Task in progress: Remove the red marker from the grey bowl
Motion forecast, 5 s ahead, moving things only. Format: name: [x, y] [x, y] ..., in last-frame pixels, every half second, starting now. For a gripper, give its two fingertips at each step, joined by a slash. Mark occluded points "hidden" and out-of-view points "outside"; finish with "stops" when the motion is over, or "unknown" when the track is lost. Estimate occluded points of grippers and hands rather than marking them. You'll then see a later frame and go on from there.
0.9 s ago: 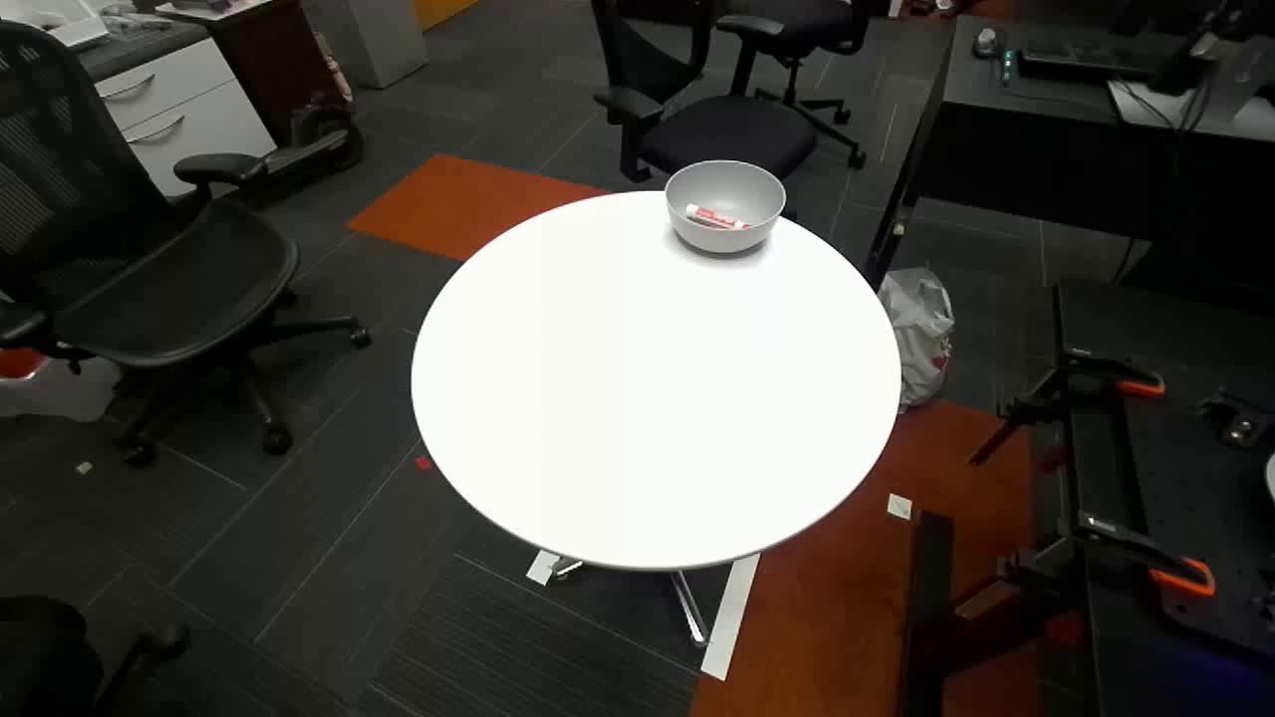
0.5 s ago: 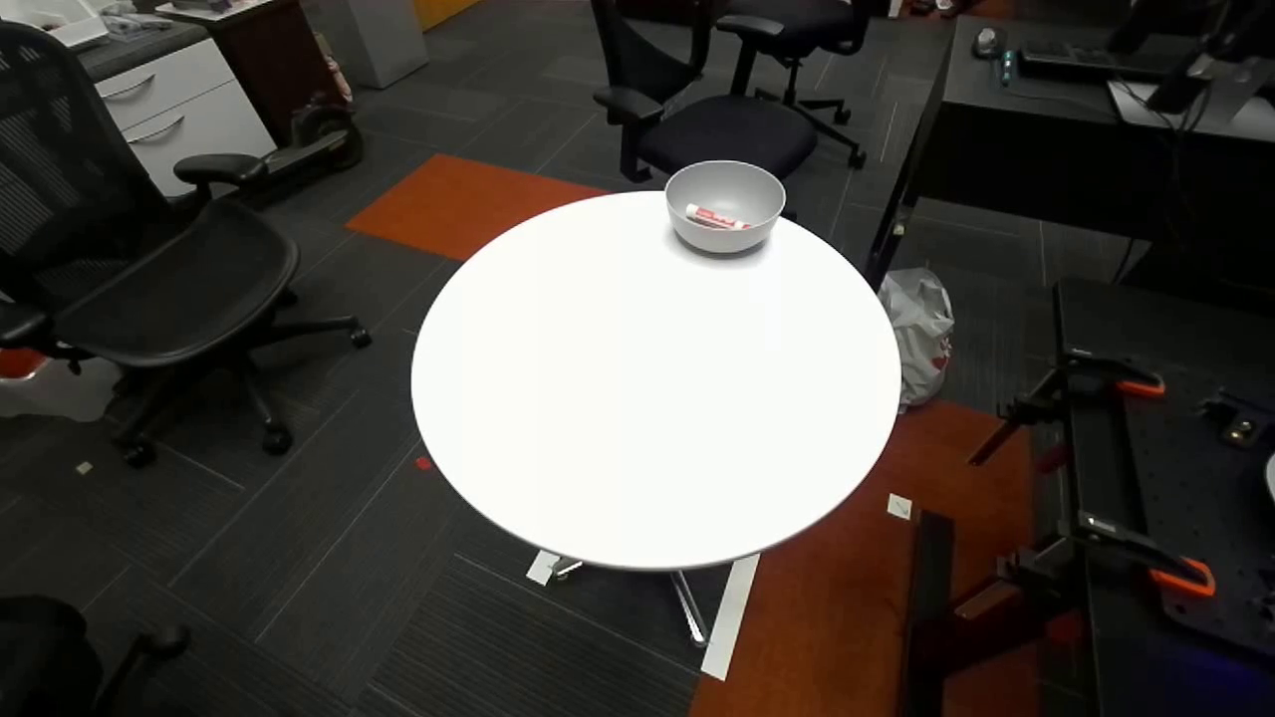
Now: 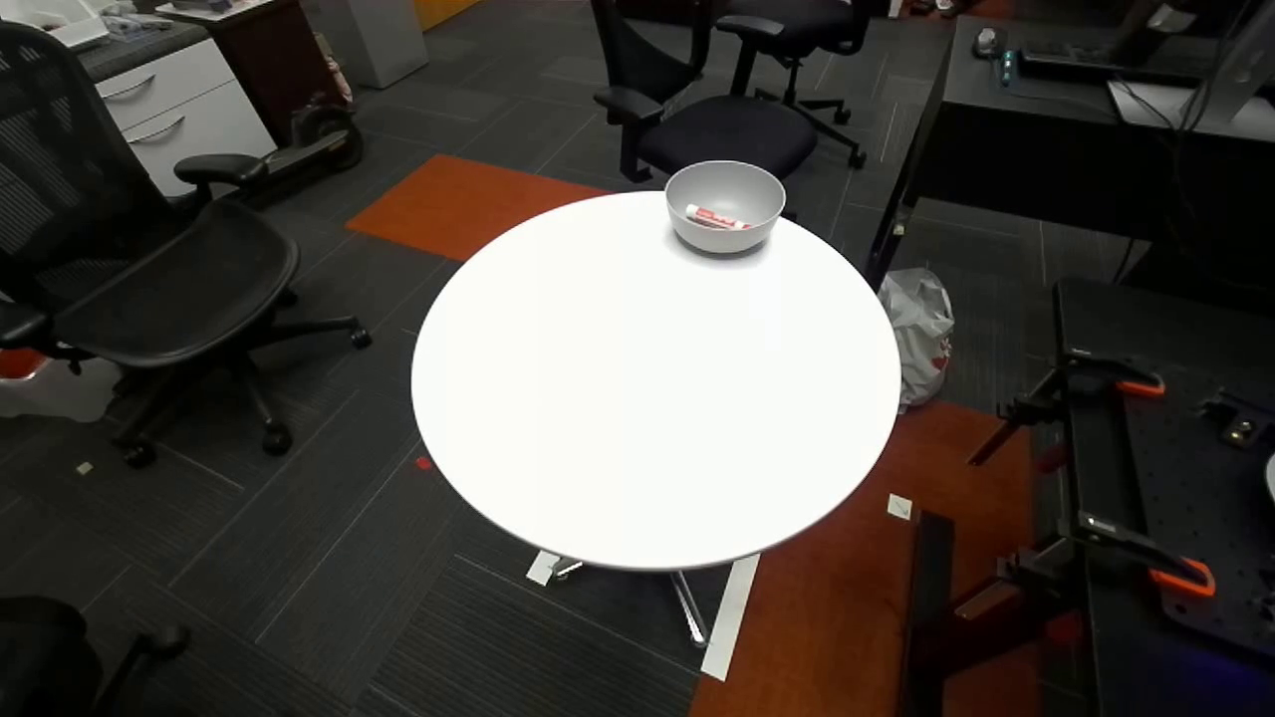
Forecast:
red marker: [717, 219] [717, 219] [717, 219] [717, 219] [717, 219] [717, 219] [717, 219] [717, 219] [717, 219] [719, 216] [714, 166]
gripper: [1085, 4]/[1118, 57] outside/[963, 39] [842, 33]/[826, 72] [771, 80]/[747, 113] [738, 134]/[716, 166] [735, 162]/[715, 192] [733, 182]/[714, 212] [732, 193]/[712, 223] [727, 206]/[714, 224] [723, 216]/[719, 222] [707, 179]/[702, 186]

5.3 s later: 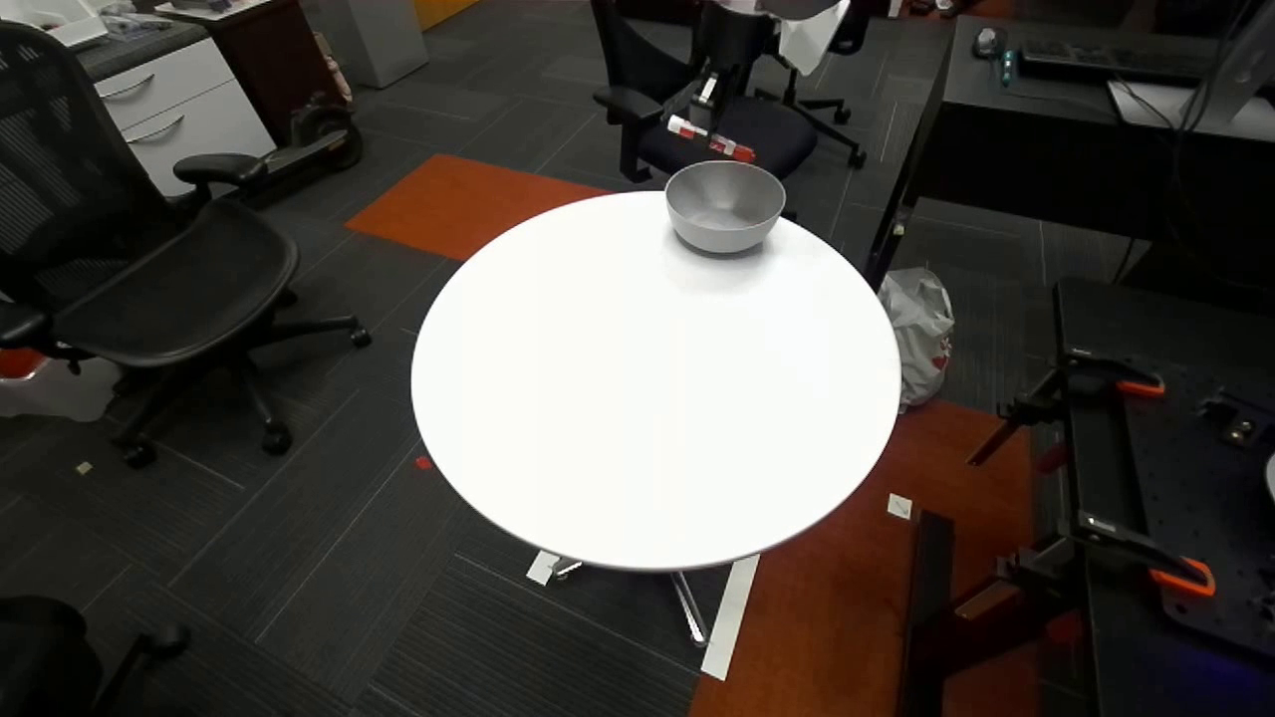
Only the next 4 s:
red marker: [711, 139] [706, 128] [661, 217] [628, 340] [600, 408] [585, 449] [585, 459] [586, 467] [588, 474]
gripper: [706, 136]/[701, 144] [696, 118]/[694, 129] [648, 210]/[651, 224] [617, 339]/[626, 354] [588, 408]/[599, 420] [574, 448]/[585, 460] [549, 463]/[578, 490] [510, 326]/[564, 385] [540, 183]/[589, 248]

